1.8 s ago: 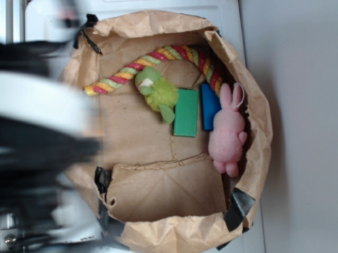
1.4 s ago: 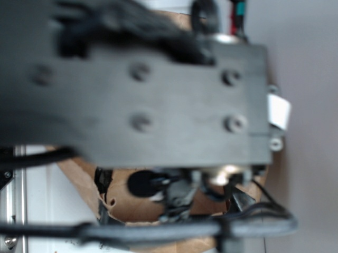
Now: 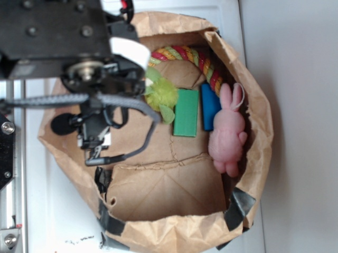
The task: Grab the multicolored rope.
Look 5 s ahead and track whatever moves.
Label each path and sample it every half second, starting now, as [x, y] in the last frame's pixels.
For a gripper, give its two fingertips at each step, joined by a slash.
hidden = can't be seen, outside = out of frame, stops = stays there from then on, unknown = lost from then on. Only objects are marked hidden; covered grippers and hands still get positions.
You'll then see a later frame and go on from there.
green plush toy: [158, 93] [158, 93] [158, 93] [158, 93] [158, 93] [158, 93] [158, 93] [159, 92] [160, 91] [161, 89] [163, 88]
robot gripper: [98, 106]/[129, 87] [101, 106]/[133, 87] [105, 106]/[136, 87] [112, 103]/[142, 82] [122, 98]/[150, 75] [131, 94]/[157, 68] [137, 94]/[160, 67] [137, 92]/[158, 65] [137, 90]/[157, 64] [136, 89]/[156, 62] [138, 87]/[156, 61]

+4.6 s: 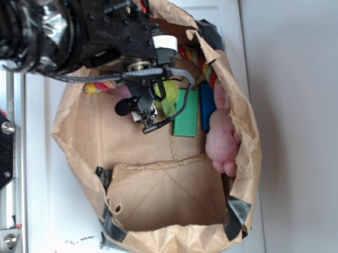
green plush toy: [161, 89] [163, 87] [166, 85] [166, 85] [168, 85] [169, 86] [169, 86] [169, 86] [168, 86] [167, 86] [166, 89]
pink plush bunny: [223, 134] [223, 134] [222, 134] [222, 134] [222, 134] [221, 133] [220, 133] [219, 132] [219, 132] [218, 132] [206, 135]
robot gripper: [136, 89]/[155, 62] [139, 87]/[156, 61] [141, 85]/[157, 59] [142, 85]/[158, 59] [144, 85]/[160, 59] [141, 83]/[155, 57] [137, 81]/[148, 55] [139, 79]/[148, 54] [140, 80]/[148, 56] [139, 81]/[144, 59] [136, 82]/[139, 63]

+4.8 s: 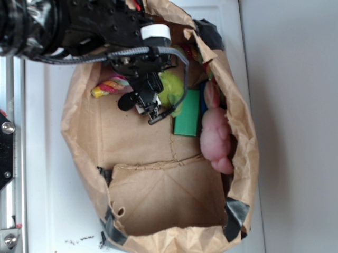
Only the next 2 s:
green plush toy: [167, 86] [166, 93] [165, 96] [151, 110] [148, 112]
pink plush bunny: [217, 132] [196, 138] stops
robot gripper: [138, 81]/[142, 61] [133, 83]/[135, 66] [129, 83]/[130, 67] [118, 84]/[119, 67] [112, 74]/[114, 56]

